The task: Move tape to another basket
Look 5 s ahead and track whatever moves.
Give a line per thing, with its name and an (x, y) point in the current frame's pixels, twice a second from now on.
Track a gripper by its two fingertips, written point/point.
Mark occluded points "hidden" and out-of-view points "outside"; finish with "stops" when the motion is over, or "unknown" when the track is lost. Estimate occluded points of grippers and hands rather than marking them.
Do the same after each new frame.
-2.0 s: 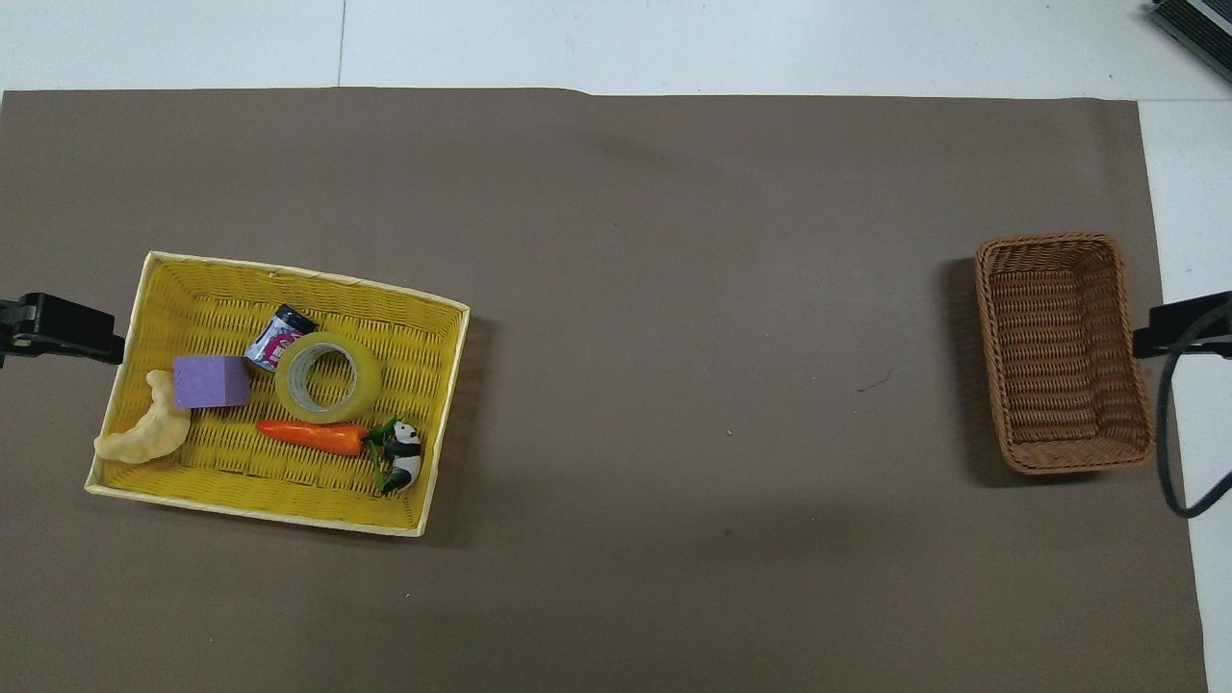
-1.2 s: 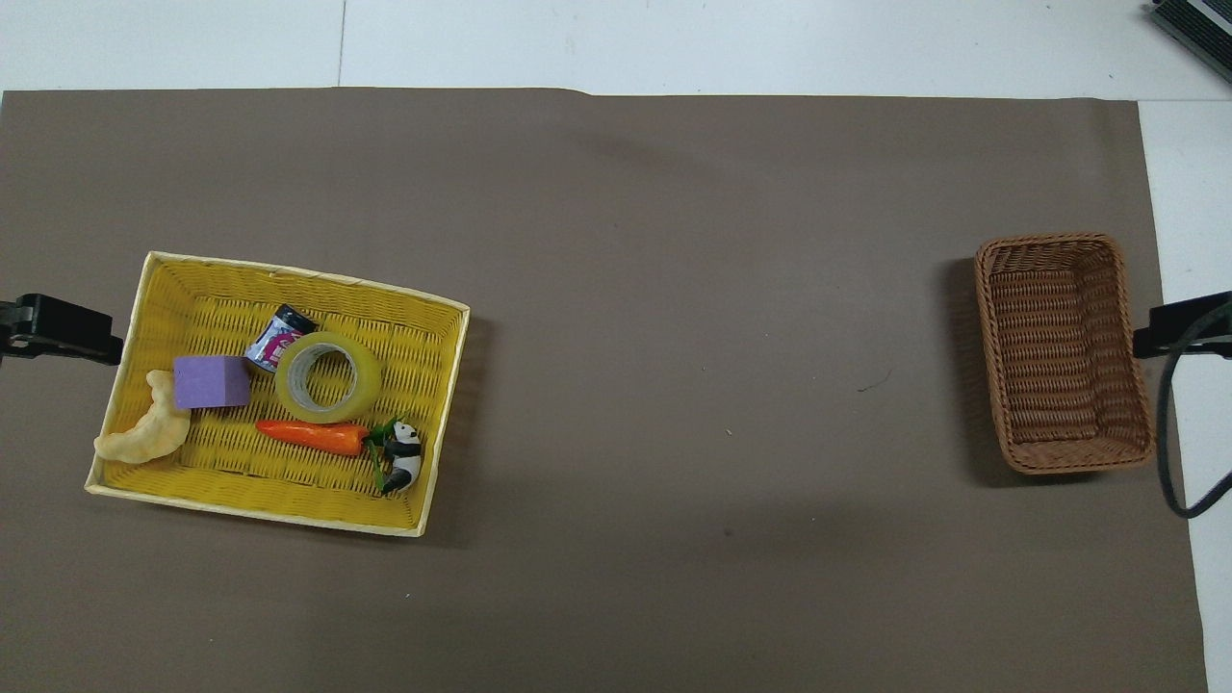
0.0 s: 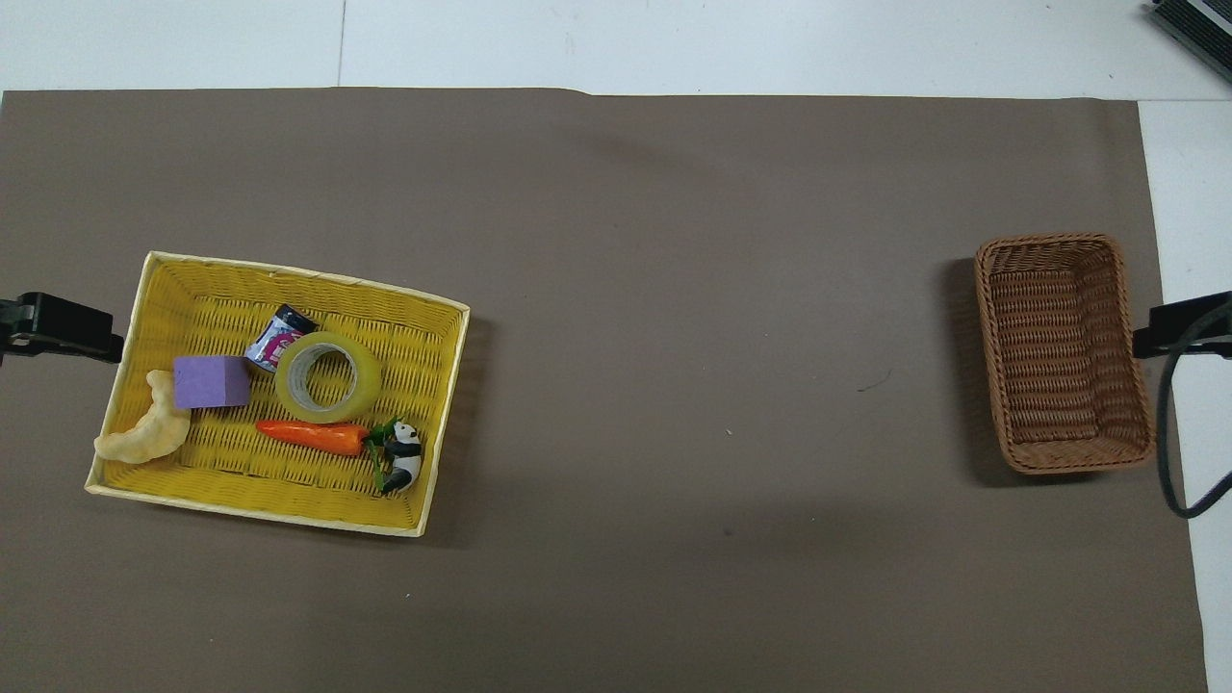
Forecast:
yellow tape roll: (327, 377) (327, 377) (327, 377) (327, 377) (327, 377) (327, 377) (328, 385) (327, 399) (321, 364) (405, 364) (548, 331)
purple block: (212, 381) (212, 381) (212, 381) (212, 381) (212, 381) (212, 381) hidden (245, 410) (252, 408) (252, 408) hidden
orange toy carrot: (323, 439) (323, 439) (323, 439) (323, 439) (323, 439) (323, 439) (323, 451) (321, 475) stops
robot's left gripper: (107, 348)/outside (142, 343)/(34, 359) (205, 348)/(113, 375) (255, 368)/(176, 398) (283, 379)/(211, 410) (323, 376)/(255, 405) (322, 411)/(297, 423) (299, 417)/(282, 426) (274, 374)/(256, 382) (379, 381)/(360, 385) (534, 344)/(513, 346)

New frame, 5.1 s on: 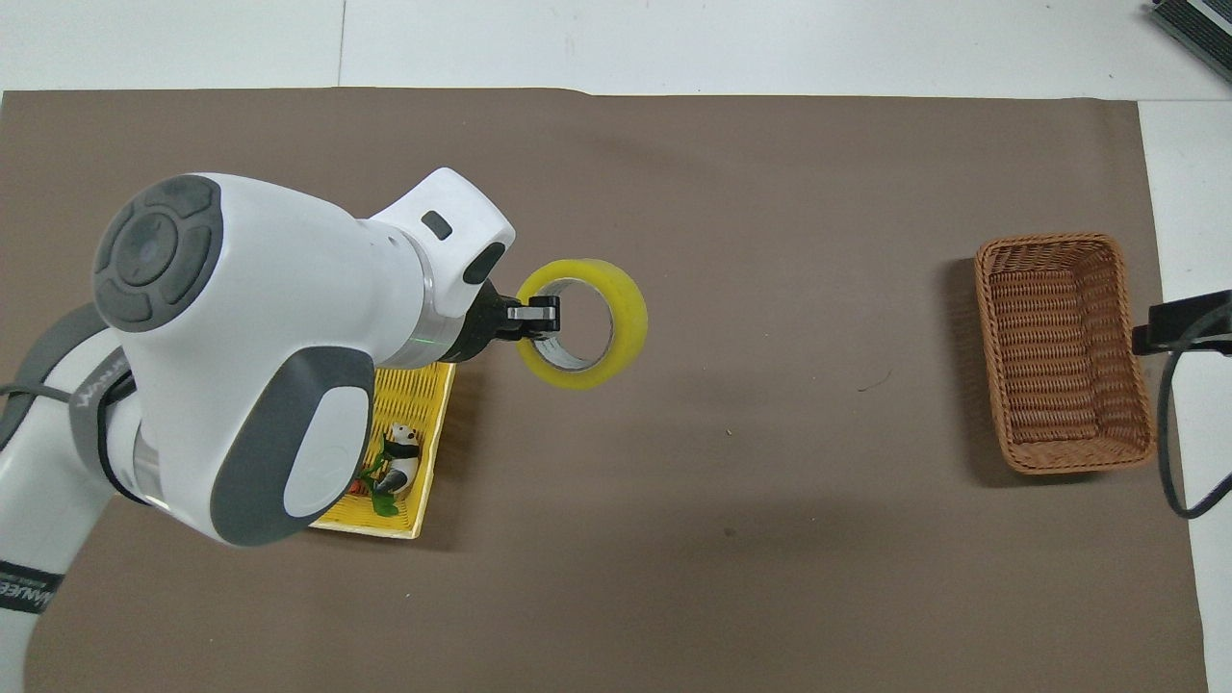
yellow tape roll: (581, 323) (642, 358) (663, 391) (694, 413) (723, 412) (752, 400) (869, 368) (1018, 328) (1096, 346) (1097, 352) (1081, 352)
robot's left gripper: (541, 322)/(520, 323) (600, 344)/(580, 339) (620, 378)/(602, 371) (648, 394)/(630, 386) (679, 389)/(661, 381) (702, 376)/(667, 363) (692, 367)/(608, 347) (523, 336)/(439, 310) (321, 319)/(229, 312) (206, 324)/(105, 334) (199, 323)/(97, 335)
robot's right gripper: outside/(1142, 339) (1040, 315)/(947, 314) (839, 335)/(762, 316) (775, 367)/(701, 351) (762, 382)/(710, 371) (767, 378)/(727, 366) (854, 355)/(821, 339) (1042, 314)/(1024, 289) (1124, 335)/(1111, 317) (1116, 340)/(1107, 327) (1100, 338)/(1095, 327)

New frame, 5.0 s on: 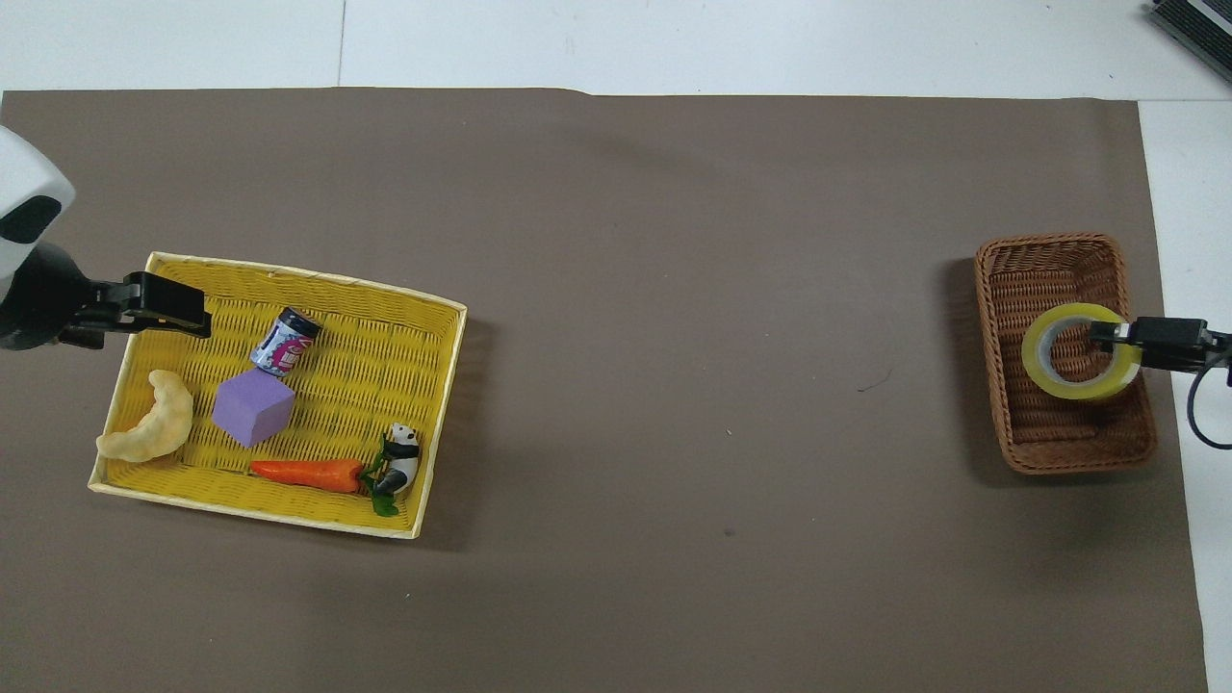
yellow tape roll: (1080, 352) (1062, 357) (1049, 358) stops
robot's left gripper: (198, 323)/(97, 335) (169, 320)/(68, 336) (139, 318)/(37, 338) stops
robot's right gripper: (1099, 340)/(1093, 329) (1108, 344)/(1098, 330) (1127, 331)/(1115, 318) (1204, 253)/(1150, 255) (1178, 240)/(1093, 233) (1128, 300)/(1034, 278) outside/(1139, 356) outside/(1153, 364) outside/(1145, 366) outside/(1125, 358) outside/(1132, 357)

